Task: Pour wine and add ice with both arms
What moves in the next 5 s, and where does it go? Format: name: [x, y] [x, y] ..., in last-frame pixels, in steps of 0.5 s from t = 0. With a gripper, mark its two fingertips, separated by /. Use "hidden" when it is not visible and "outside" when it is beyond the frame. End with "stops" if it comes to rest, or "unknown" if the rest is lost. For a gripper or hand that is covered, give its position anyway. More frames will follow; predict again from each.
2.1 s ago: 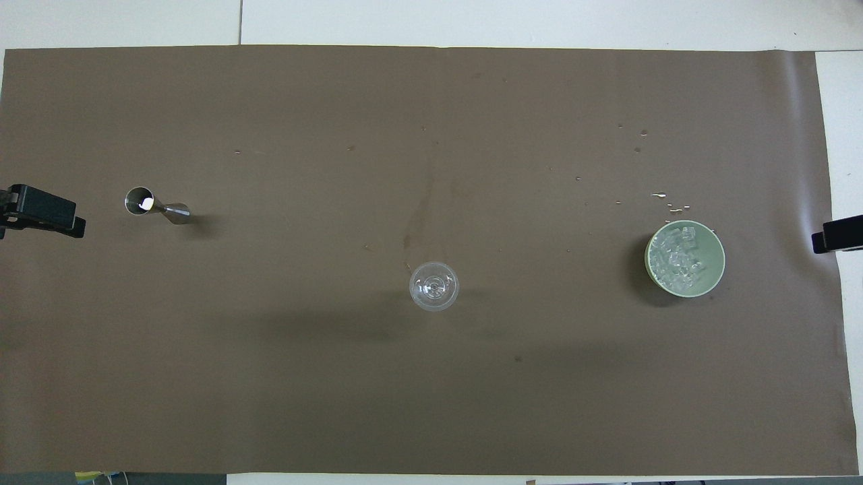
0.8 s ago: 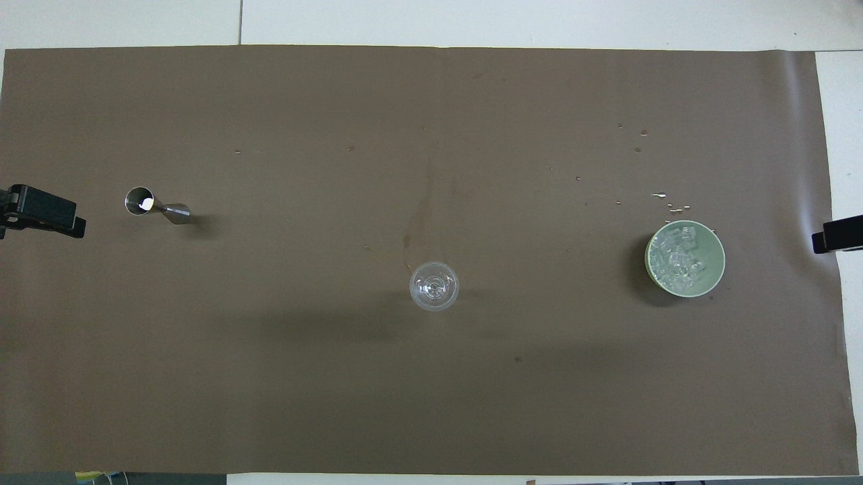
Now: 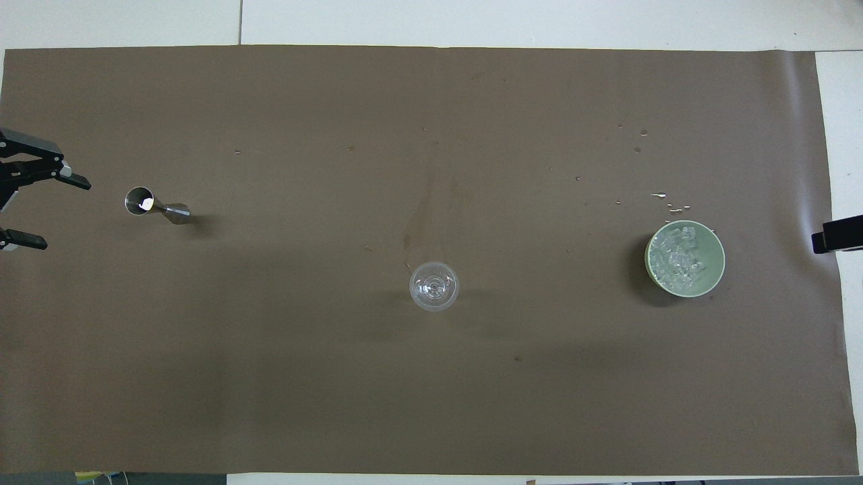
steel jigger: [156, 206] [156, 206] [156, 206] [156, 206] [156, 206] [156, 206] [156, 206] [153, 204] [153, 188] [230, 209] [342, 246]
robot's left gripper: [84, 187]/[42, 242] [89, 158]/[76, 215] [101, 158]/[105, 208] [121, 178]/[126, 224] [140, 187]/[151, 232] [155, 195]/[166, 233] [159, 192]/[171, 227] [166, 199]/[170, 210] [159, 181]/[163, 193] [239, 198]/[240, 213] [344, 239]/[344, 254]

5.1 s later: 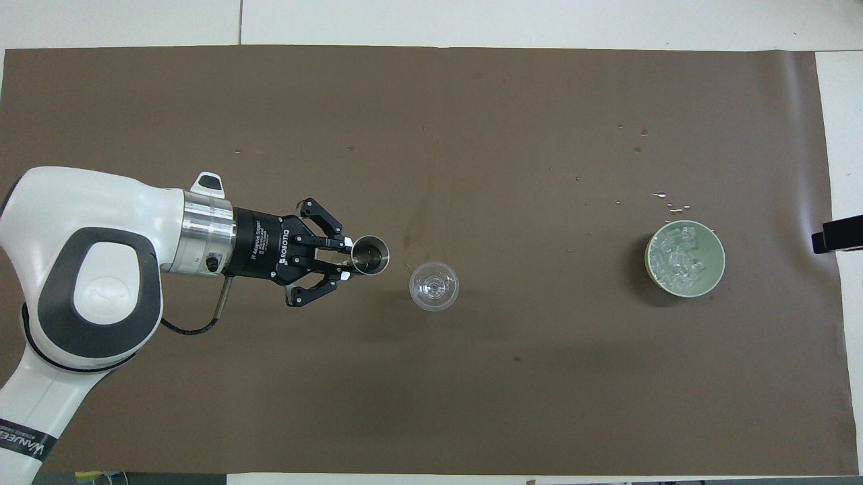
steel jigger: [369, 255] [389, 279] [404, 284] [408, 281] [411, 284] [413, 285] hidden hidden [387, 252] [329, 226] [230, 202]
robot's left gripper: [362, 250]/[361, 265] [380, 271]/[378, 285] [392, 276]/[390, 289] [392, 268]/[390, 282] [391, 266]/[388, 280] [397, 269]/[392, 282] [389, 264]/[383, 277] [389, 255]/[384, 268] [373, 239]/[371, 253] [320, 206]/[319, 220] [229, 198]/[230, 211]
robot's right gripper: outside/[823, 245] outside/[823, 245] outside/[823, 245] outside/[823, 245] outside/[823, 245] outside/[823, 245] outside/[791, 251] [774, 253]/[715, 255] [717, 246]/[675, 247] [700, 257]/[666, 257] [697, 259]/[665, 259]

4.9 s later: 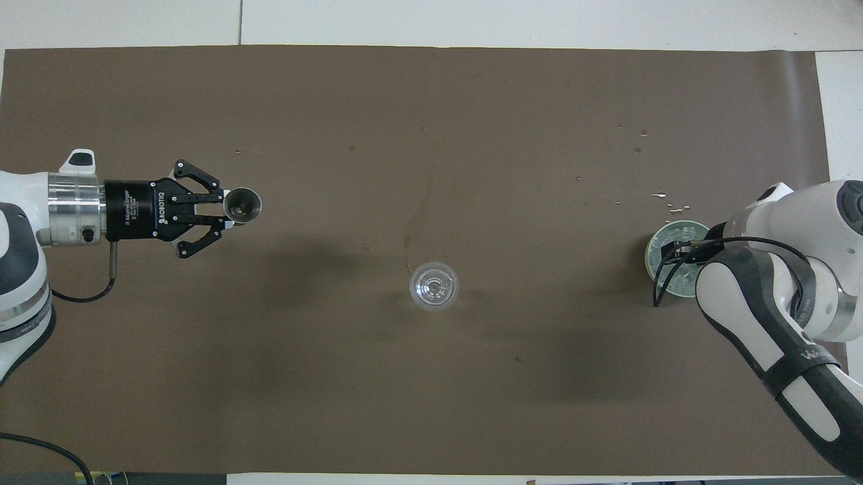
steel jigger: [243, 206] [174, 186] [175, 186] [174, 193] [171, 201] stops
robot's left gripper: [247, 200]/[248, 214] [186, 179]/[190, 190] [187, 180]/[191, 190] [184, 187]/[188, 197] [174, 187]/[186, 216] [129, 191]/[134, 241] [87, 170]/[65, 221] [100, 164]/[51, 200] [116, 183]/[51, 196] [85, 213]/[13, 217] [84, 223]/[11, 225]
robot's right gripper: [698, 259]/[666, 259] [690, 260]/[669, 259] [685, 260]/[671, 259] [679, 247]/[664, 247] [561, 246]/[543, 243] [438, 286]/[421, 282] [438, 296]/[421, 292] [441, 288]/[423, 283] [456, 286]/[416, 276] [516, 251]/[454, 234] [661, 222]/[596, 209]

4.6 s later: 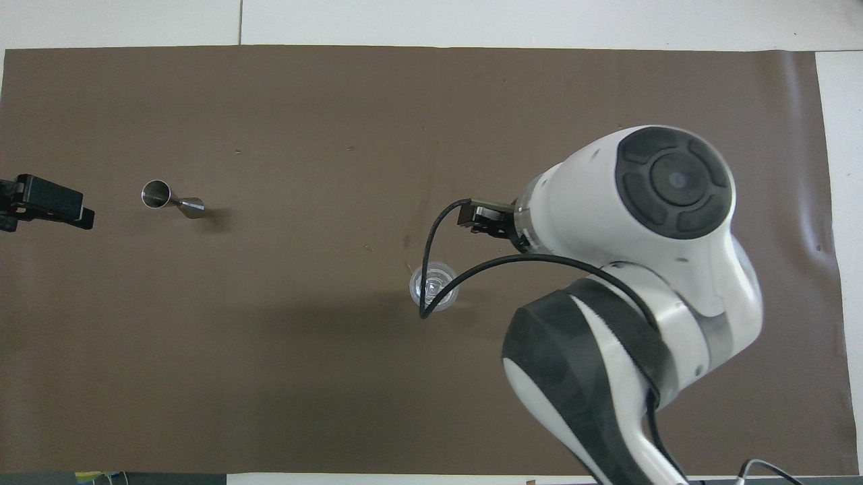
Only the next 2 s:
robot's right gripper: [551, 240]/[489, 223] [698, 220]/[632, 210] [844, 225]/[767, 227] outside/[815, 248] outside/[819, 255]

